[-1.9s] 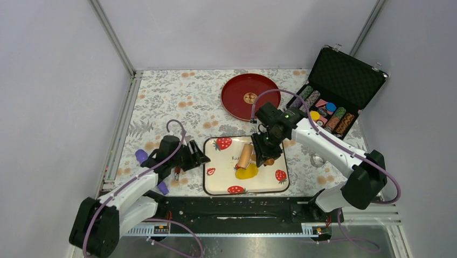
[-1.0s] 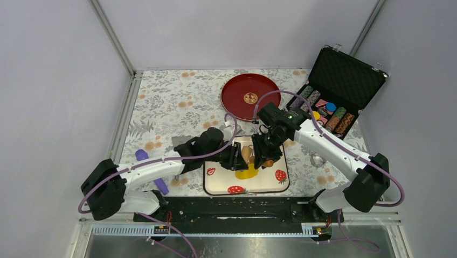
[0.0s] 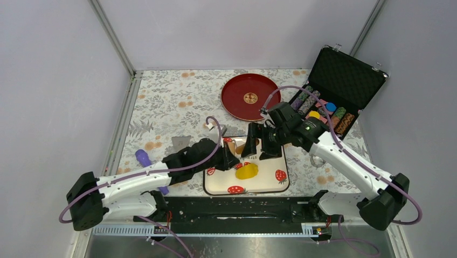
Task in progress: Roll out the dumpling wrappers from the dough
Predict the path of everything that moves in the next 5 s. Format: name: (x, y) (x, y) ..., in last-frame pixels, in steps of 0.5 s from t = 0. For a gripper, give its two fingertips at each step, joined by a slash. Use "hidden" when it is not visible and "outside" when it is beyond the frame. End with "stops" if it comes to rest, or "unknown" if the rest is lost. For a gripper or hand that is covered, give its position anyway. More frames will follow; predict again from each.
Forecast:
wooden dough roller: (241, 148) (245, 148) (245, 150) (246, 153) (251, 158) (256, 162) stops
robot's left gripper: (238, 160)/(239, 160) (233, 163)/(234, 164) (232, 166)/(233, 166) (229, 166)/(233, 167) (225, 155)/(239, 154) (199, 163)/(208, 159) (204, 168)/(207, 167) stops
robot's right gripper: (242, 155)/(259, 158) (232, 149)/(248, 153) (232, 153)/(243, 156) (237, 156)/(242, 158) (248, 159)/(254, 160) (260, 161)/(266, 160) stops

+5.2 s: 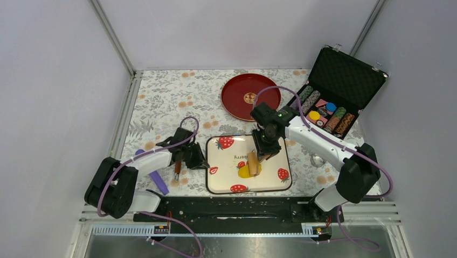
wooden dough roller: (258, 160) (258, 160) (258, 158) (258, 158) (259, 158) (260, 158) (261, 158) (263, 158) (269, 159) (278, 161) (265, 154)
strawberry-print tray: (248, 164) (248, 163) (244, 160) (244, 160) (244, 160) (244, 160) (244, 160) (244, 160) (243, 160) (241, 158) (239, 157)
yellow dough: (250, 170) (250, 170) (246, 168) (246, 167) (246, 167) (246, 167) (246, 167) (246, 167) (246, 166) (244, 165) (243, 163)
robot's left gripper: (207, 167)/(208, 166) (206, 166)/(207, 165) (203, 162)/(204, 161) (203, 162)/(204, 161) (202, 161)/(204, 161) (202, 161)/(203, 161) (202, 161)/(203, 161) (202, 161)/(203, 160) (200, 159)/(202, 159) (199, 158)/(200, 158) (197, 157)/(198, 157)
robot's right gripper: (260, 160)/(267, 159) (261, 160)/(267, 158) (260, 159)/(266, 157) (261, 157)/(267, 156) (262, 157)/(268, 157) (264, 157)/(270, 157) (265, 157)/(271, 157) (268, 156)/(274, 156) (277, 158)/(283, 158) (280, 158)/(286, 158) (266, 149)/(272, 147)

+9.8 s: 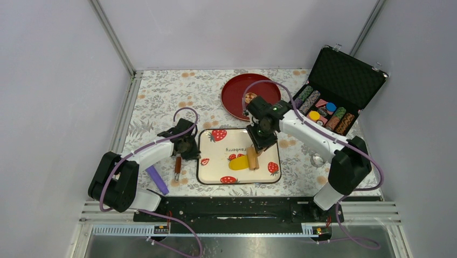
wooden dough roller: (257, 155) (259, 141) (256, 139) (253, 145) (246, 154) hidden hidden hidden hidden hidden hidden
robot's right gripper: (258, 152)/(263, 150) (262, 140)/(267, 138) (264, 135)/(268, 131) (264, 150)/(265, 142) (258, 154)/(256, 147) (253, 158)/(250, 152) (252, 159)/(249, 154) (251, 164)/(248, 158) (250, 167)/(248, 161) stops

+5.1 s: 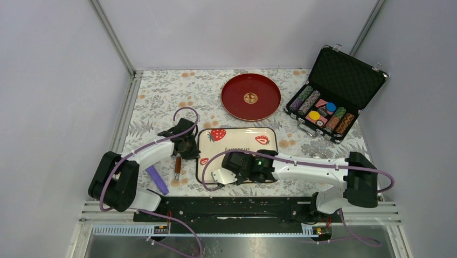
robot's right gripper: (249, 169)/(247, 163) (249, 167)/(247, 161) (248, 166)/(246, 160) (247, 165)/(245, 158) (245, 163)/(244, 157) (244, 162)/(242, 155) (241, 159)/(240, 153) (239, 157)/(238, 151) (239, 155)/(239, 148) (240, 153)/(240, 147) (241, 147)/(242, 141)

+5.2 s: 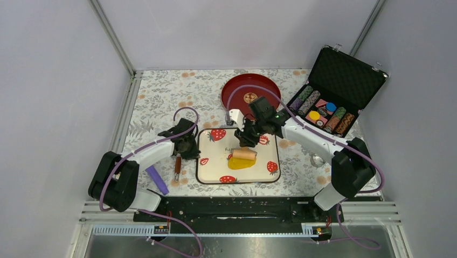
wooden dough roller: (244, 150) (260, 140) (260, 145) (254, 152) (253, 157) (252, 162) (255, 160) (269, 144) (290, 134) (287, 140) (286, 137)
robot's right gripper: (242, 145)/(243, 139) (257, 131)/(259, 126) (261, 137)/(264, 132) (248, 153)/(250, 147) (248, 155)/(249, 150) (247, 159)/(248, 153) (251, 160)/(253, 155) (267, 134)/(272, 131) (295, 124)/(300, 125) (292, 132)/(297, 133) (289, 127)/(301, 131)

